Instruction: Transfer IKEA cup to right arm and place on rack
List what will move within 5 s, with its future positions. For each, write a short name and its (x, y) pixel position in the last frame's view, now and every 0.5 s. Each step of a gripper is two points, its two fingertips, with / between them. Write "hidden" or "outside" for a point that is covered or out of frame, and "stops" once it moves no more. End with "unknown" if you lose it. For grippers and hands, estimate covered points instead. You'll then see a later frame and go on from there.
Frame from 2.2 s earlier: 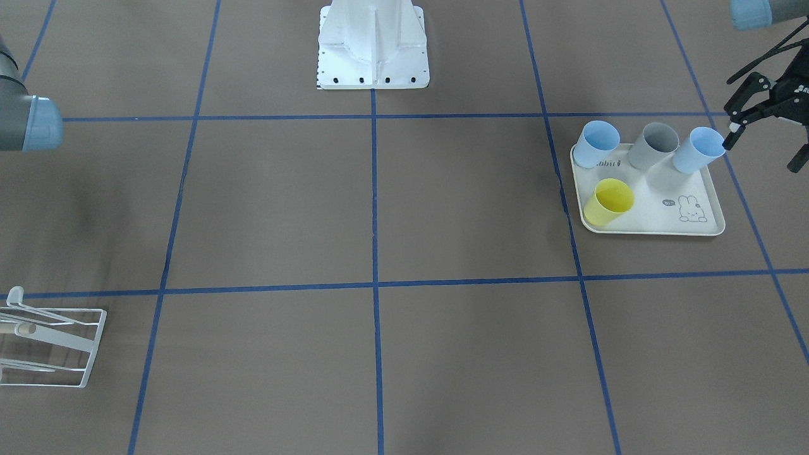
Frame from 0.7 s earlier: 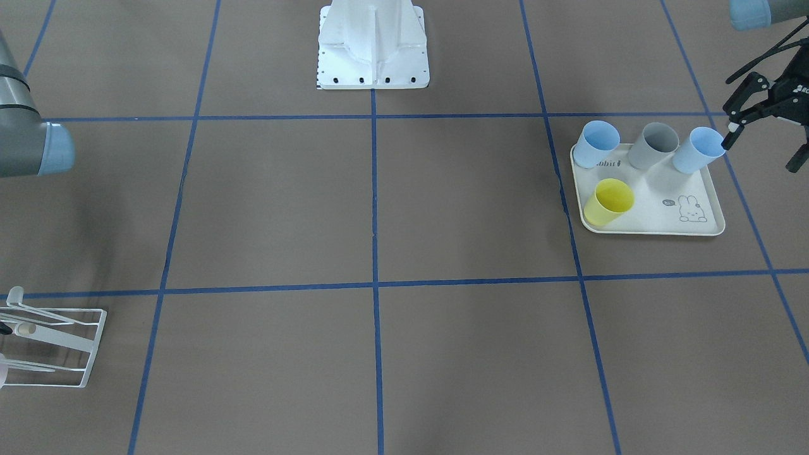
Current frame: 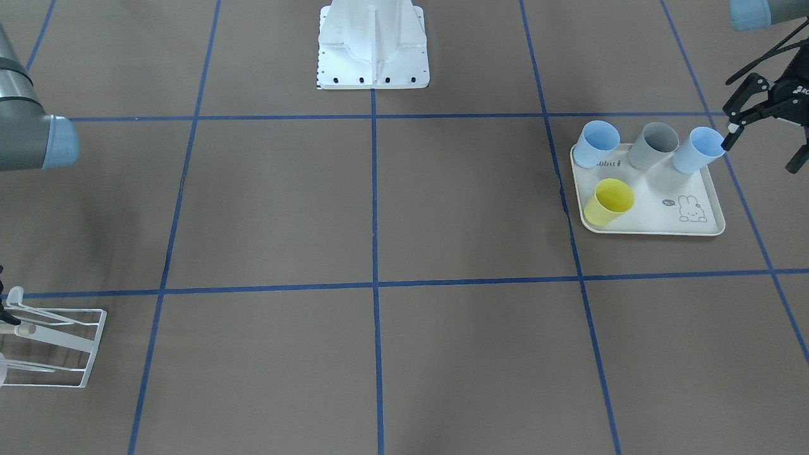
yellow cup: (609, 202) (609, 202) (609, 202) (609, 202) (609, 202) (609, 202) (610, 201) (610, 199) (611, 197) (566, 160) (514, 133)
robot's left gripper: (788, 170)/(727, 150) (787, 170)/(728, 151) (782, 170)/(725, 152) (739, 178)/(687, 165) (681, 194)/(637, 185) (654, 201)/(616, 194) (636, 204)/(618, 201) (627, 203)/(625, 203) (632, 200)/(631, 200) (609, 166)/(608, 166) (517, 126)/(516, 125)
robot's right gripper: outside outside (47, 250)/outside (173, 192)/(128, 233) (216, 175)/(177, 216) (218, 174)/(179, 215) (218, 174)/(179, 215) (218, 174)/(179, 215) (228, 171)/(191, 213) (265, 158)/(239, 200) (308, 150)/(288, 190)

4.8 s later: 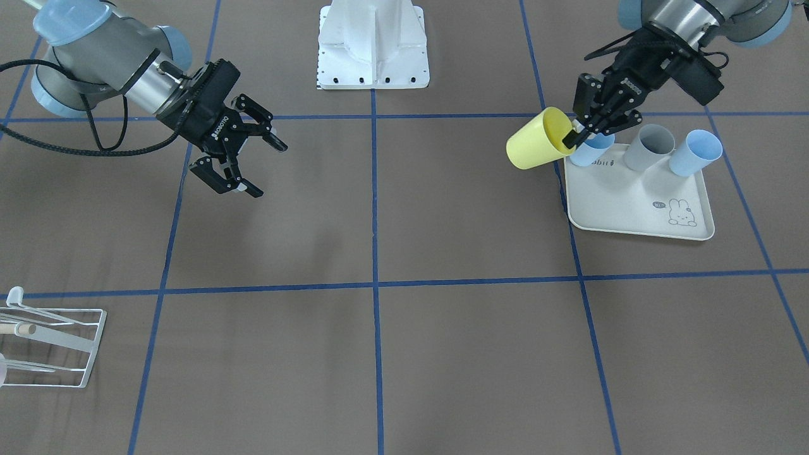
yellow cup: (541, 139) (484, 125) (426, 112) (390, 105) (387, 110) (383, 114) (381, 118) (380, 122) (344, 160) (294, 207) (145, 255)
robot's left gripper: (566, 146)/(565, 145) (464, 107)/(463, 106) (420, 106)/(419, 105) (416, 120)/(415, 120) (409, 128)/(408, 128) (408, 128)/(407, 128) (410, 128)/(404, 123) (438, 136)/(406, 112) (508, 156)/(467, 136) (646, 161)/(591, 146) (746, 153)/(684, 137)
robot's right gripper: (284, 152)/(262, 193) (342, 141)/(327, 181) (377, 115)/(364, 155) (381, 107)/(369, 147) (382, 105)/(369, 146) (383, 112)/(374, 142) (380, 114)/(371, 144) (379, 116)/(369, 146) (357, 158)/(340, 187) (300, 193)/(273, 220) (162, 241)/(126, 269)

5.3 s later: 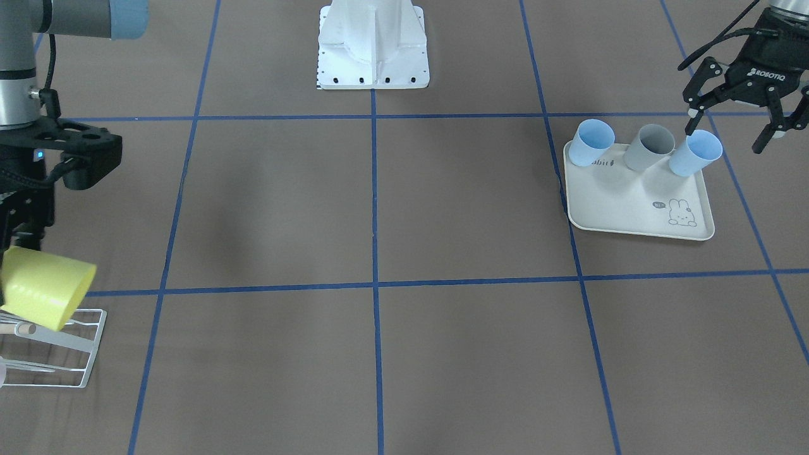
yellow cup: (46, 287) hidden hidden hidden hidden hidden (2, 360) (11, 366) (20, 373) stops
robot's left gripper: (754, 150)/(691, 134) (754, 150)/(691, 133) (753, 150)/(691, 133) (753, 151)/(691, 135) (752, 152)/(690, 136) (751, 153)/(689, 136) (751, 155)/(689, 138) (751, 155)/(689, 138) (751, 155)/(689, 138) (752, 163)/(691, 147) (766, 155)/(709, 140)
robot's right gripper: (34, 270)/(0, 302) outside outside outside outside outside outside outside outside (44, 321)/(19, 367) (164, 248)/(115, 289)

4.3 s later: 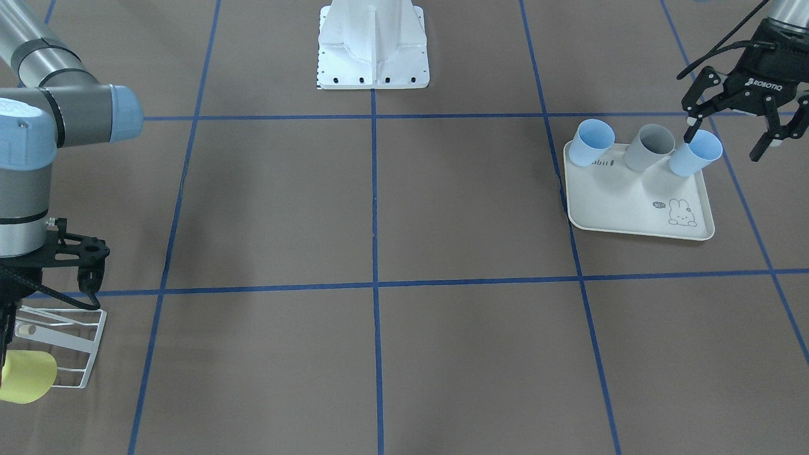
robot's left gripper: (751, 159)/(690, 142) (759, 162)/(701, 146) (777, 161)/(724, 149) (782, 166)/(734, 155) (768, 164)/(722, 152) (747, 164)/(705, 150) (730, 160)/(710, 153) (729, 157)/(714, 152) (726, 157)/(716, 153) (724, 157)/(716, 154) (718, 156)/(717, 156)
robot's right gripper: (6, 337)/outside (121, 276)/(76, 320) (243, 204)/(195, 241) (302, 170)/(258, 206) (310, 165)/(268, 201) stops

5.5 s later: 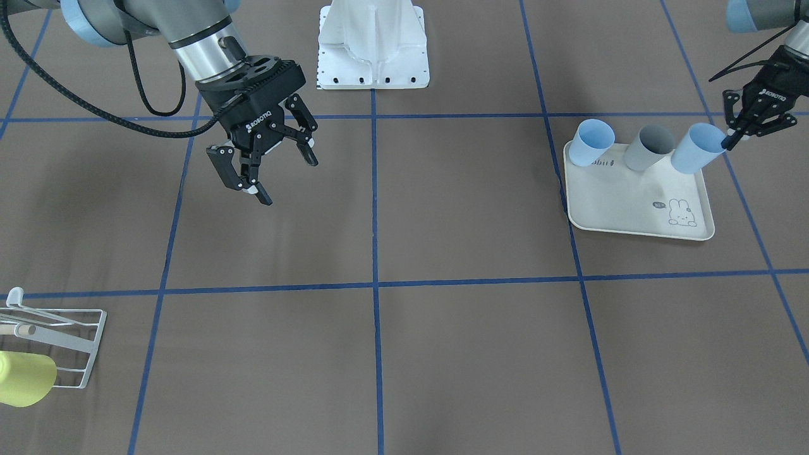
light blue cup: (698, 148) (666, 121) (635, 94) (550, 82) (463, 70) (428, 68) (423, 72) (421, 77) (420, 81) (419, 83) (416, 87)
robot's left gripper: (726, 149)/(725, 148) (741, 129)/(739, 128) (675, 99)/(674, 98) (552, 76)/(551, 75) (478, 76)/(477, 75) (458, 79)/(458, 78) (454, 83)/(453, 82) (450, 87)/(449, 86) stops
robot's right gripper: (311, 166)/(270, 201) (344, 149)/(311, 187) (389, 121)/(368, 162) (411, 98)/(394, 137) (416, 84)/(399, 124) (417, 77)/(401, 118) (418, 76)/(402, 116) (418, 76)/(402, 116) (418, 79)/(403, 116) (417, 83)/(405, 115) (409, 91)/(398, 119)

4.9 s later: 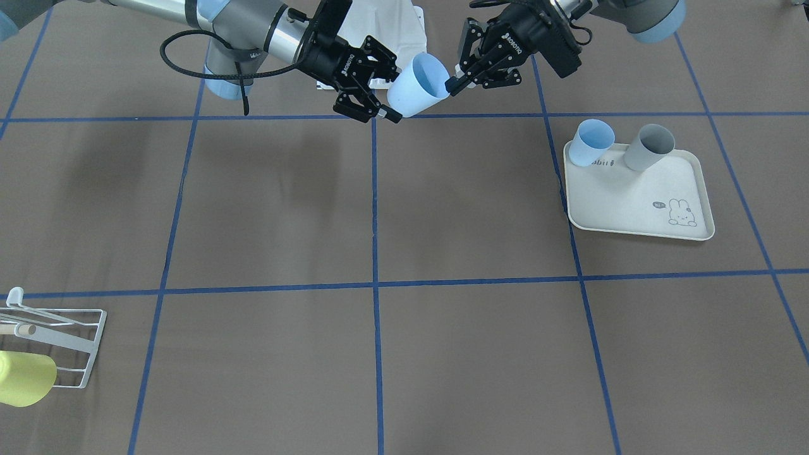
light blue cup: (418, 85) (409, 97) (392, 118) (355, 162) hidden hidden hidden hidden hidden hidden hidden
robot's left gripper: (450, 90)/(449, 89) (472, 99)/(445, 72) (531, 124)/(494, 96) (671, 148)/(622, 127) outside/(754, 139) outside/(775, 138) stops
robot's right gripper: (412, 88)/(400, 117) (401, 97)/(390, 124) (389, 120)/(375, 147) (334, 161)/(313, 184) (214, 194)/(188, 216) (9, 204)/outside outside outside outside outside outside

